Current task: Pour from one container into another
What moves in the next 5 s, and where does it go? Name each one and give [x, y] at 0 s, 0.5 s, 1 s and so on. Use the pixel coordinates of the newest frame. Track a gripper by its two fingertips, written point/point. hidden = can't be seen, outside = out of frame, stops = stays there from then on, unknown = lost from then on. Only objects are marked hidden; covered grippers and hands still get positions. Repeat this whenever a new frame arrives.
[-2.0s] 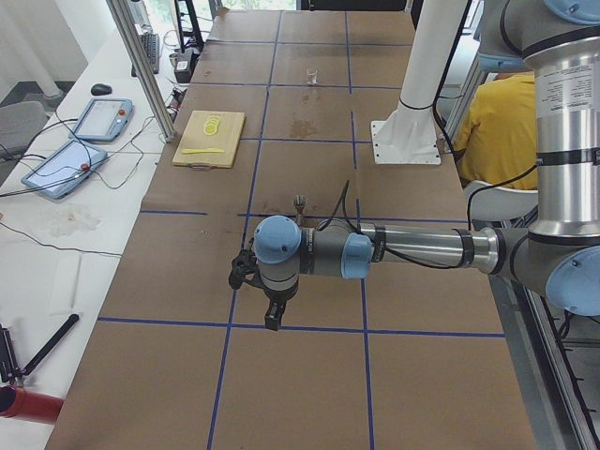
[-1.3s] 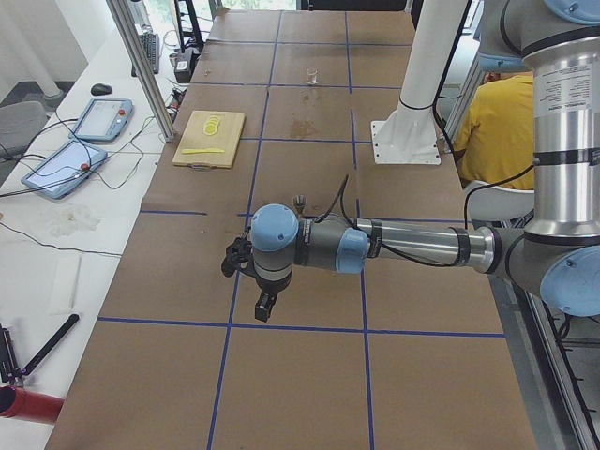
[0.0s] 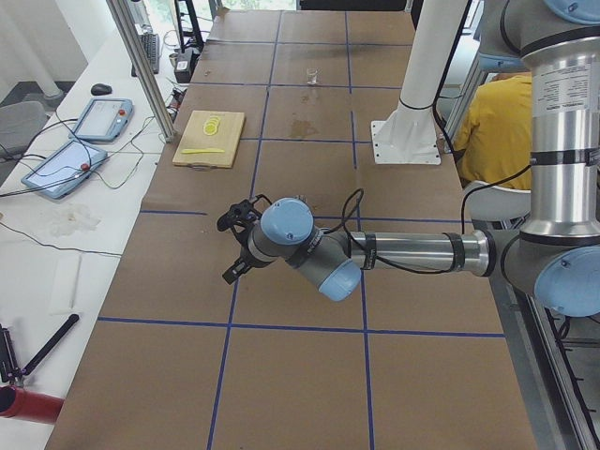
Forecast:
robot's left gripper: [233, 277]/[259, 255] [228, 254]/[256, 234] [231, 225]/[256, 206] [236, 196]/[258, 176] [249, 190]/[266, 170] [273, 194]/[285, 175] [290, 206]/[300, 186] [293, 216]/[301, 196] [294, 222]/[302, 203] [294, 223]/[302, 206] [294, 219]/[298, 210]

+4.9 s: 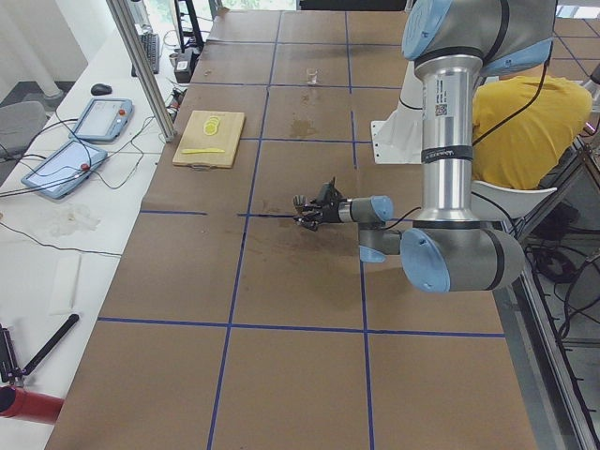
steel jigger cup: [300, 210] [300, 210] [300, 210] [299, 207] [299, 203] [300, 194] [304, 178] [303, 159] [297, 137] [292, 116] [293, 106]
robot's left gripper: [294, 220]/[298, 209] [294, 218]/[298, 208] [294, 217]/[298, 208] [294, 216]/[298, 207] [295, 212]/[297, 207] [297, 201]/[300, 197] [303, 186]/[307, 182] [299, 164]/[304, 162] [291, 132]/[296, 132] [286, 111]/[291, 110] [288, 106]/[293, 106]

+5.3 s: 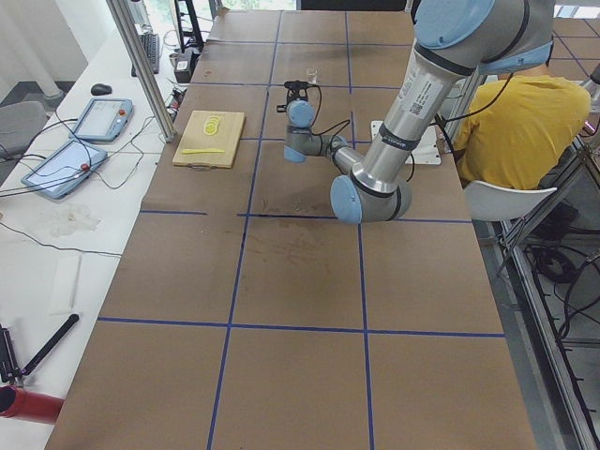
robot's right gripper: [289, 6]/outside [286, 14]/[288, 8] [291, 33]/[295, 26] [297, 47]/[301, 40] [301, 59]/[305, 51] [303, 66]/[306, 58] [302, 74]/[305, 65] [303, 80]/[306, 69] [304, 85]/[306, 74] stops

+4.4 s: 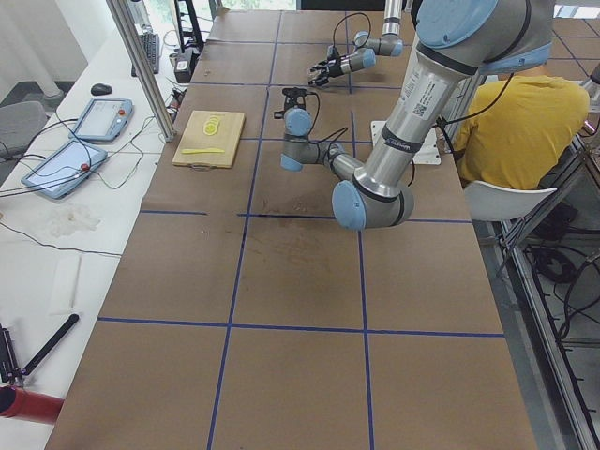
small clear glass beaker: [312, 77] [312, 77] [312, 77] [311, 74] [309, 68] [298, 69] [285, 73] [285, 76] [288, 78] [291, 80] [293, 81]
robot's right gripper: [305, 87]/[307, 75] [306, 87]/[308, 76] [305, 86]/[306, 80] [304, 83]/[305, 77] [302, 77]/[303, 70] [296, 74]/[296, 67] [281, 79]/[280, 71] [275, 88]/[272, 79] [280, 90]/[277, 81] [285, 94]/[282, 84] [289, 96]/[285, 85]

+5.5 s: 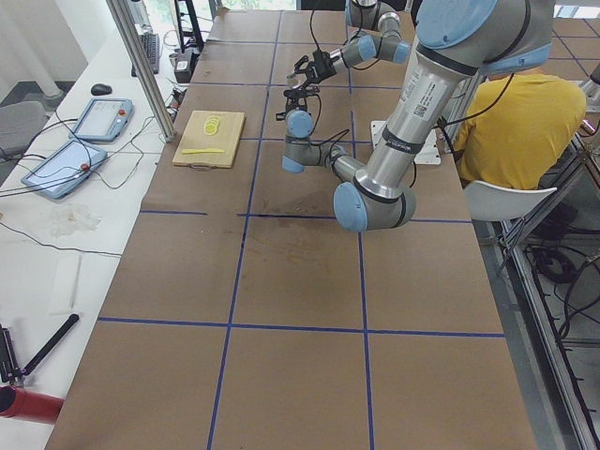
small clear glass beaker: [293, 81] [293, 80] [293, 80] [293, 79] [293, 78] [293, 78] [292, 77] [291, 74] [288, 70] [283, 66] [279, 63]
robot's right gripper: [288, 95]/[284, 84] [288, 94]/[283, 82] [287, 92]/[283, 81] [287, 91]/[282, 79] [286, 90]/[281, 78] [286, 89]/[281, 78] [286, 88]/[281, 77] [286, 86]/[280, 76] [284, 84]/[279, 72] [277, 80]/[273, 68] [272, 75]/[269, 63]

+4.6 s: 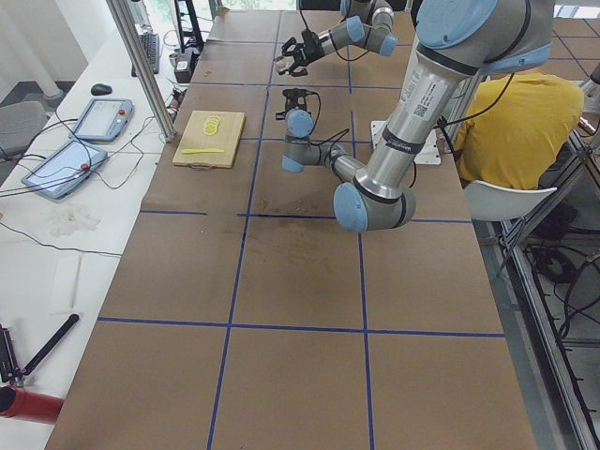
steel jigger cup: [292, 106] [290, 111] [288, 115] [287, 123] [292, 141] [296, 155] [298, 166] [300, 177] [298, 190] [294, 204] [294, 208]
small clear glass beaker: [281, 65] [278, 62] [275, 59] stops
robot's left gripper: [289, 115]/[294, 115] [289, 114]/[294, 114] [286, 116]/[291, 116] [285, 124]/[290, 124] [292, 145]/[297, 144] [300, 164]/[305, 162] [294, 171]/[299, 168] [297, 180]/[301, 176] [298, 194]/[302, 190] [291, 205]/[294, 201] [291, 212]/[294, 208]
robot's right gripper: [276, 79]/[272, 67] [271, 73]/[267, 62] [268, 71]/[265, 60] stops

